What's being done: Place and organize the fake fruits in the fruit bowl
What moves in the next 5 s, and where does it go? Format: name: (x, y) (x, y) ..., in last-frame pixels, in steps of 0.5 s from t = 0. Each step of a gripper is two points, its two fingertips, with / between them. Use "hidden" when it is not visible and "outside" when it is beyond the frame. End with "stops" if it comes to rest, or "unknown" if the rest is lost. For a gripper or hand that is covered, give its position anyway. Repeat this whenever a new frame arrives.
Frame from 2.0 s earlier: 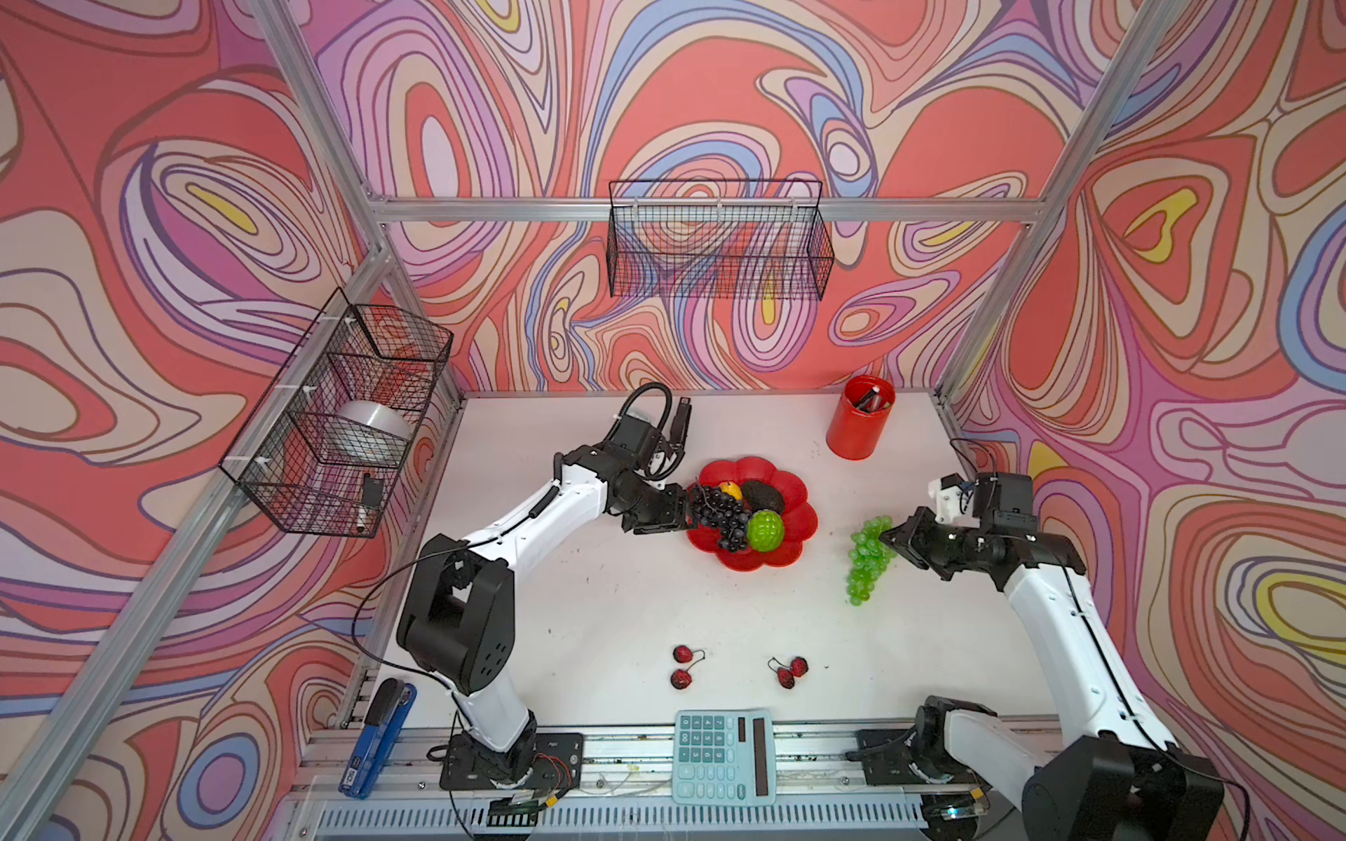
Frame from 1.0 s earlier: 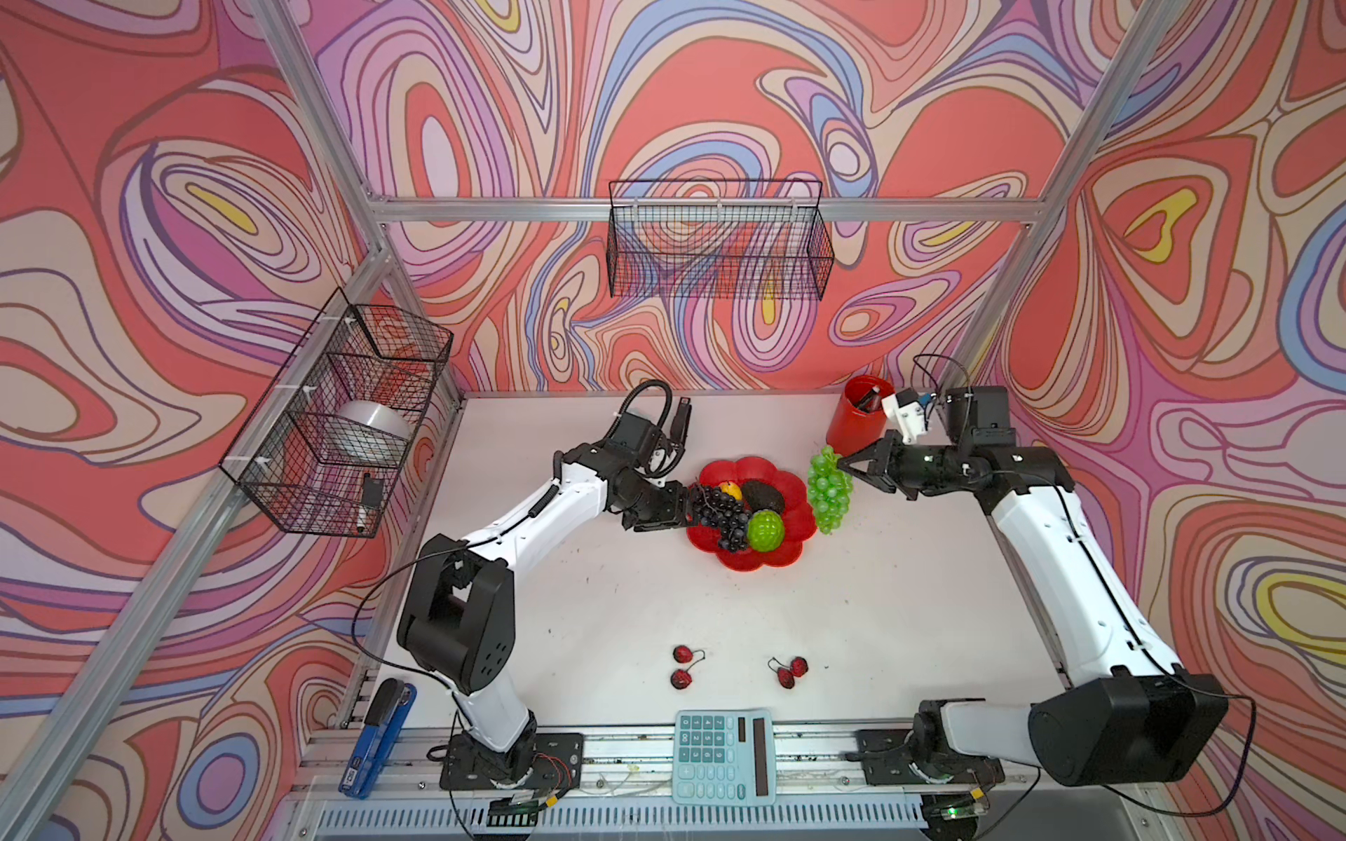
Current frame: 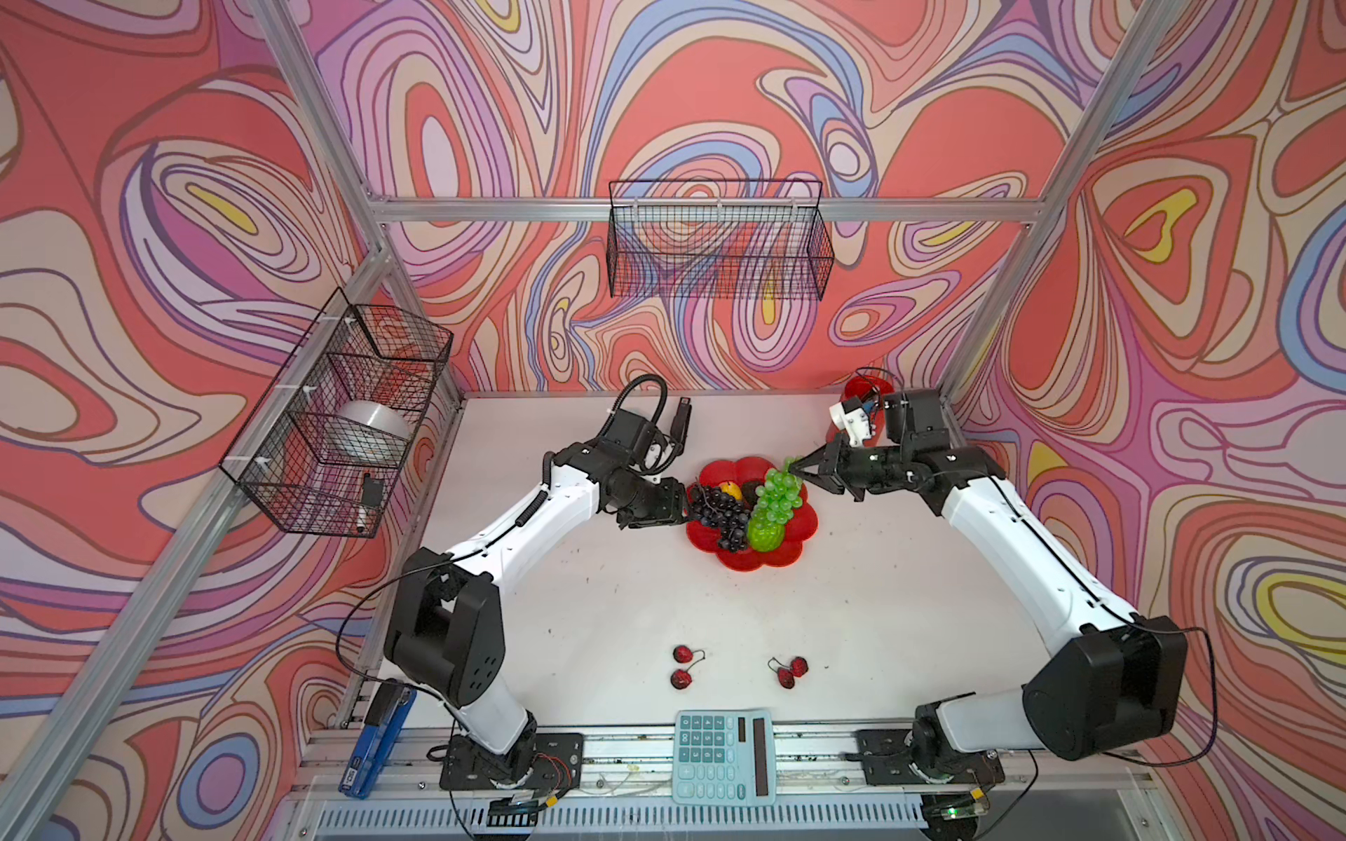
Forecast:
green grape bunch: (776, 500) (773, 499) (770, 502) (769, 500) (767, 511) (765, 523) (771, 532) (782, 534) (789, 524) stops
robot's right gripper: (789, 469)/(790, 469) (781, 475)/(782, 475) (776, 478)/(777, 479) (778, 472)/(778, 472) (771, 476)/(771, 476) (764, 502)/(764, 503) (799, 503)/(799, 503) (797, 500)/(797, 500) (782, 486)/(782, 486) (779, 470)/(795, 475) (812, 512)/(819, 513)

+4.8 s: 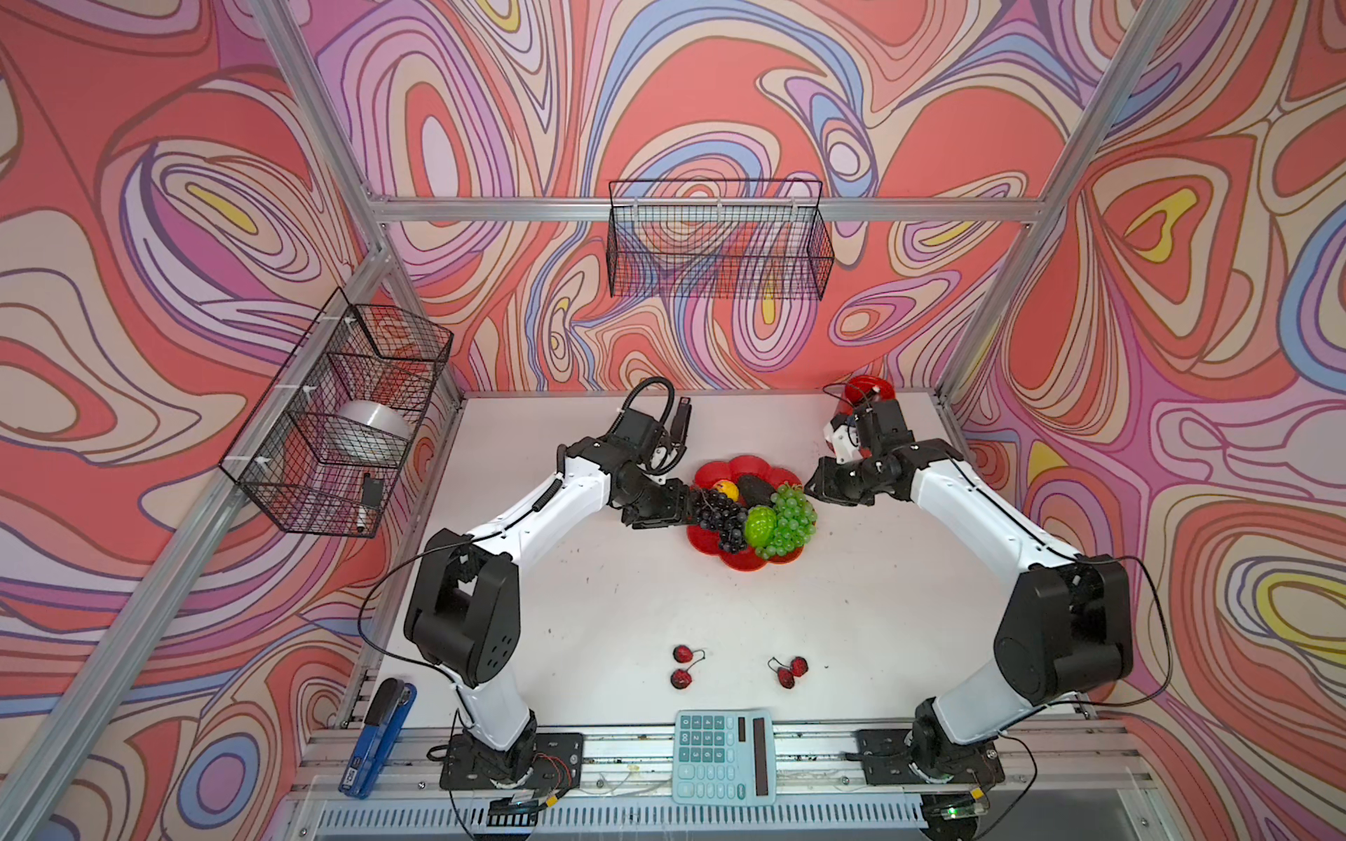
pair of red cherries: (683, 666) (683, 666) (683, 666) (683, 666) (683, 666) (678, 666) (674, 666) (670, 663) (671, 668) (693, 561) (731, 492)
robot's left gripper: (670, 524)/(696, 521) (668, 524)/(694, 521) (666, 525)/(692, 522) (664, 531)/(690, 528) (675, 617)/(704, 625) (679, 644)/(705, 657) (685, 651)/(711, 666) (684, 649)/(696, 656) (686, 648)/(686, 648) (701, 545)/(701, 545) (741, 471)/(741, 471)
robot's right gripper: (805, 490)/(814, 492) (811, 521)/(815, 522) (799, 517)/(802, 518) (798, 497)/(806, 499) (790, 508)/(810, 509) (799, 522)/(823, 524) (806, 528)/(831, 530) (805, 526)/(829, 527) (803, 525)/(826, 527) (803, 531)/(826, 533) (789, 558)/(814, 559)

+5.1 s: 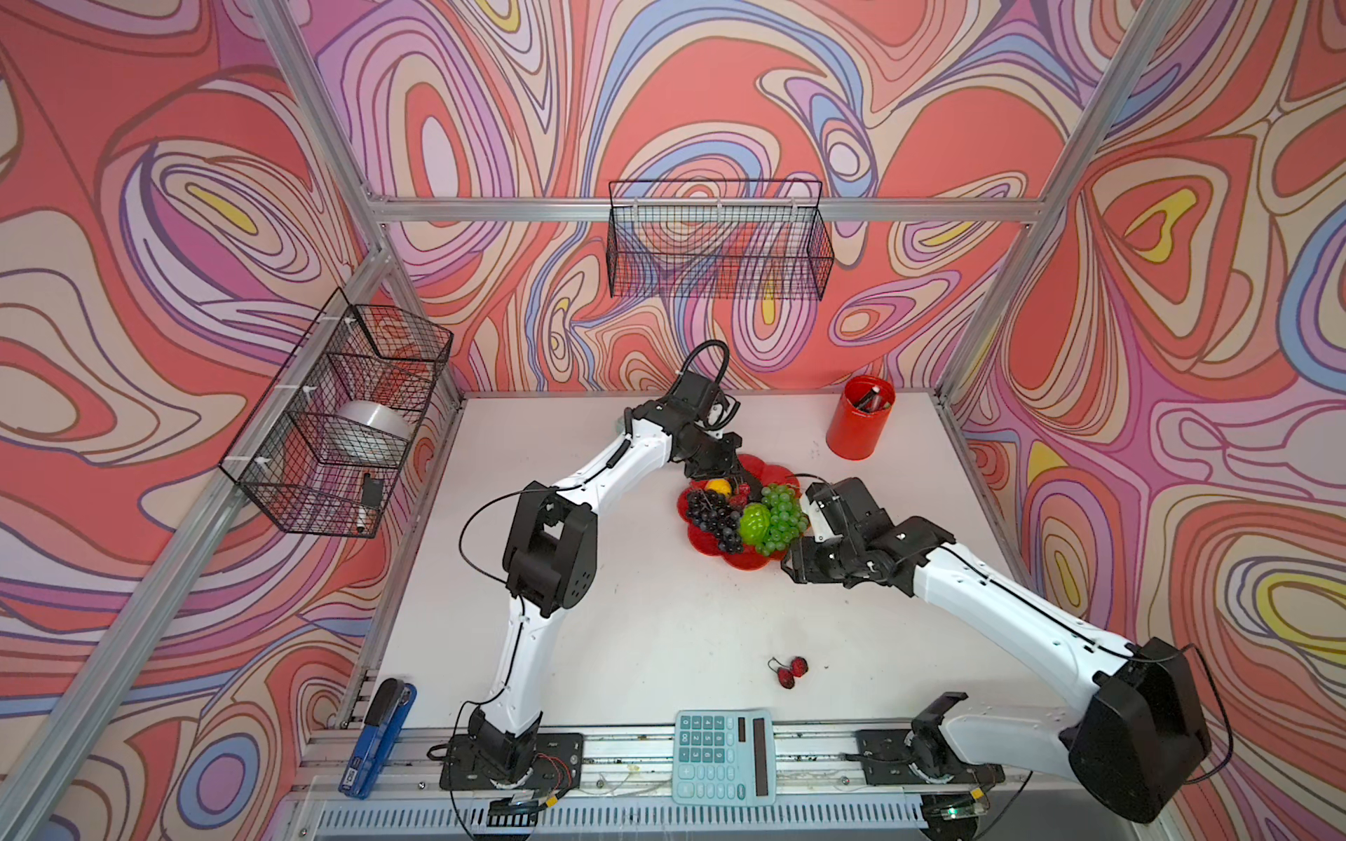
pair of red cherries: (791, 671) (791, 671) (791, 671) (791, 671) (790, 674) (784, 672) (777, 602) (763, 511) (754, 478) stops
robot's left gripper: (744, 473)/(744, 473) (749, 474)/(753, 473) (736, 471)/(747, 469) (690, 481)/(711, 479) (672, 496)/(694, 493) (670, 496)/(692, 493) (663, 499)/(685, 496) (645, 505)/(668, 501) (643, 508)/(666, 504) (642, 510)/(665, 507) (636, 517)/(664, 512)
robot's right gripper: (783, 565)/(809, 565) (763, 597)/(794, 592) (770, 607)/(805, 602) (761, 642)/(800, 633) (764, 658)/(784, 653) (770, 655)/(771, 654) (775, 543)/(776, 543) (768, 444)/(768, 444) (754, 448)/(754, 448) (746, 459)/(746, 459) (741, 453)/(762, 457)

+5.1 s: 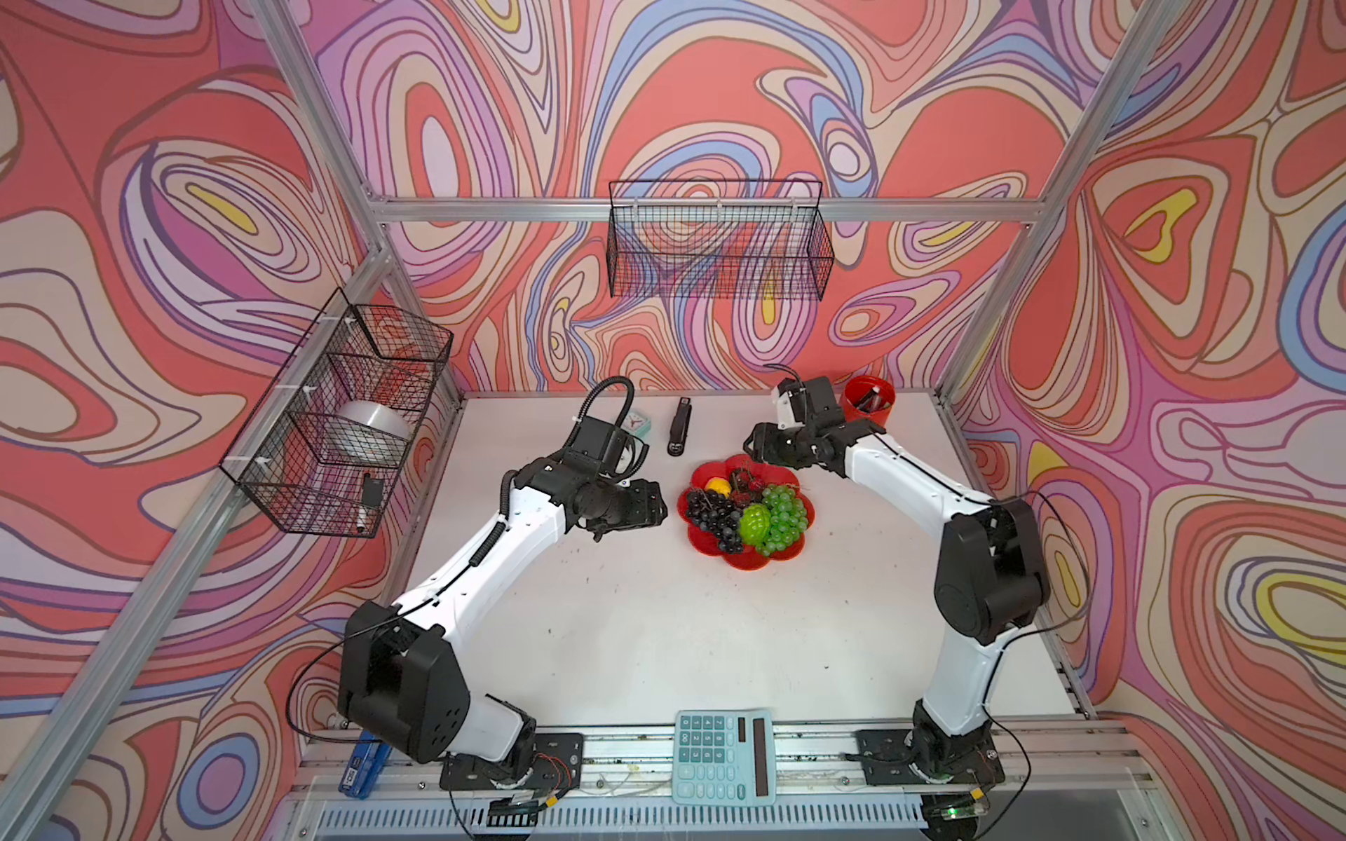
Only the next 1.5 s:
robot's left gripper: (631, 518)/(665, 513) (539, 495)/(589, 483) (512, 533)/(562, 528) (513, 512)/(563, 508)
robot's right gripper: (745, 445)/(769, 449) (832, 422)/(890, 420) (858, 491)/(909, 495) (849, 490)/(896, 494)

